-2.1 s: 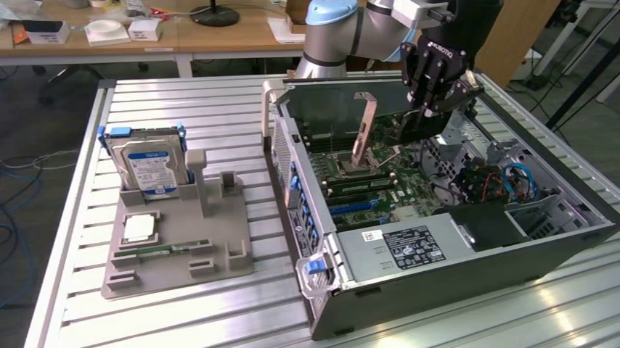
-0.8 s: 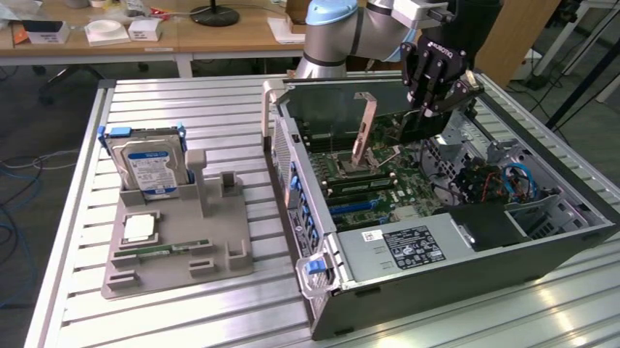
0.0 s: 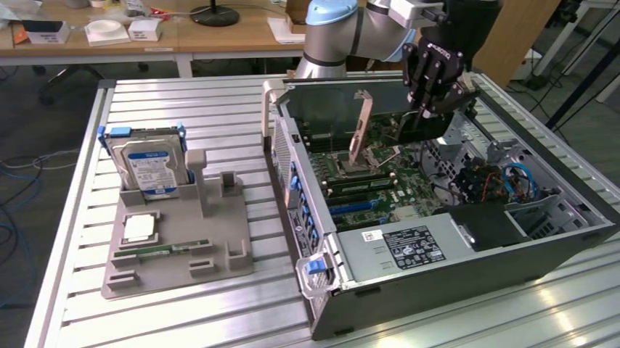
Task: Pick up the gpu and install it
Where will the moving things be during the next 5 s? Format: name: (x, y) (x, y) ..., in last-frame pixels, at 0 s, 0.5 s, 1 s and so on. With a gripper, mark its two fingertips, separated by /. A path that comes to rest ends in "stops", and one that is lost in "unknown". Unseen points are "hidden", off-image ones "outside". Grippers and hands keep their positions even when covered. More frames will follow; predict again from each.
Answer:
graphics card with metal bracket: (405, 121) (405, 121) (404, 122) (404, 122) (404, 122) (403, 124) (401, 128) (397, 132) (393, 136) (390, 141) (387, 145)
gripper: (411, 121)/(418, 127) (411, 122)/(417, 128) (411, 123)/(416, 129) (410, 123)/(416, 129) (410, 123)/(416, 129) (410, 124)/(415, 130) (409, 128)/(414, 134) (405, 132)/(410, 139) (400, 137)/(405, 144) (396, 142)/(401, 148) (394, 146)/(399, 153)

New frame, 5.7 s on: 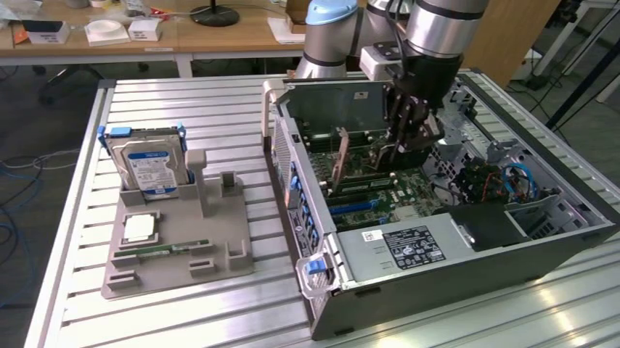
graphics card with metal bracket: (384, 152) (382, 155) (381, 158) (379, 161) (378, 163) (377, 163) (376, 164) (374, 166) (367, 171) (364, 175) (361, 179)
gripper: (391, 152)/(396, 159) (389, 156)/(394, 163) (387, 160)/(391, 167) (386, 162)/(391, 169) (386, 162)/(391, 169) (386, 162)/(391, 169) (386, 162)/(390, 169) (381, 166)/(385, 173) (375, 171)/(379, 178) (370, 175)/(374, 182) (366, 179)/(369, 186)

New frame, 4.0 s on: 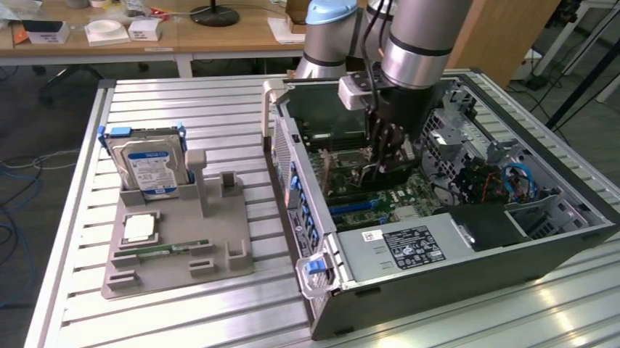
graphics card with metal bracket: (367, 171) (364, 175) (361, 179) (359, 182) (357, 184) (355, 185) stops
gripper: (375, 171)/(379, 178) (370, 175)/(374, 182) (366, 179)/(369, 186) (365, 182)/(368, 189) (364, 184)/(368, 191) (361, 185)/(364, 192) (360, 186)/(363, 193) (359, 187)/(363, 194) stops

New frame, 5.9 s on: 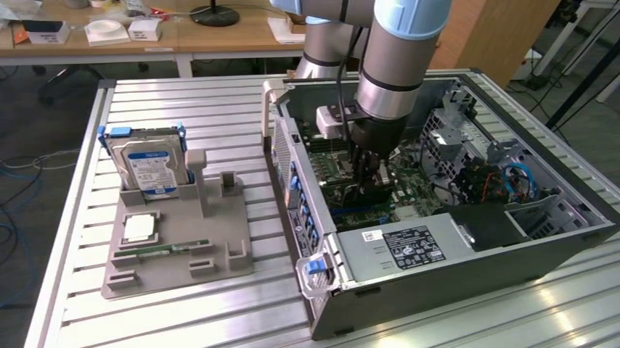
gripper: (356, 191)/(359, 198) (355, 193)/(358, 200) (354, 195)/(357, 202) (354, 195)/(357, 202) (353, 192)/(359, 205) (354, 186)/(361, 201) (356, 178)/(363, 194) (357, 181)/(362, 192) (359, 186)/(360, 187) stops

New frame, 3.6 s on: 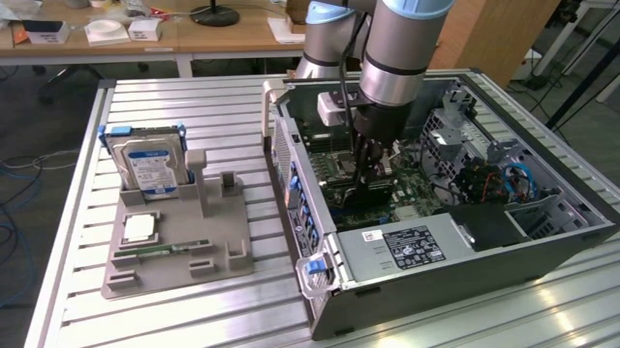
gripper: (357, 182)/(361, 191) (359, 186)/(360, 187) (359, 186)/(359, 187) (359, 186)/(359, 187) (359, 186)/(359, 187) (359, 189)/(359, 189) (358, 188)/(359, 188) (358, 182)/(358, 183) (353, 182)/(353, 182) (346, 182)/(346, 182) (340, 182)/(340, 182)

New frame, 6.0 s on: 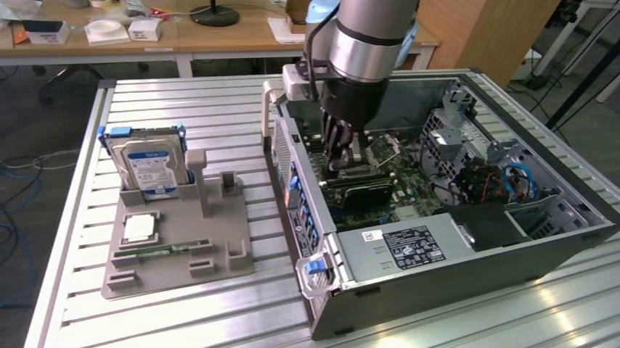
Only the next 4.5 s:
gripper: (329, 178)/(330, 178) (325, 177)/(325, 177) (318, 178)/(318, 178) (318, 180)/(318, 180) (314, 181)/(314, 182) (312, 182)/(312, 182) (312, 184)/(312, 184) (314, 184)/(314, 184) (318, 184)/(318, 185) (322, 184)/(322, 184)

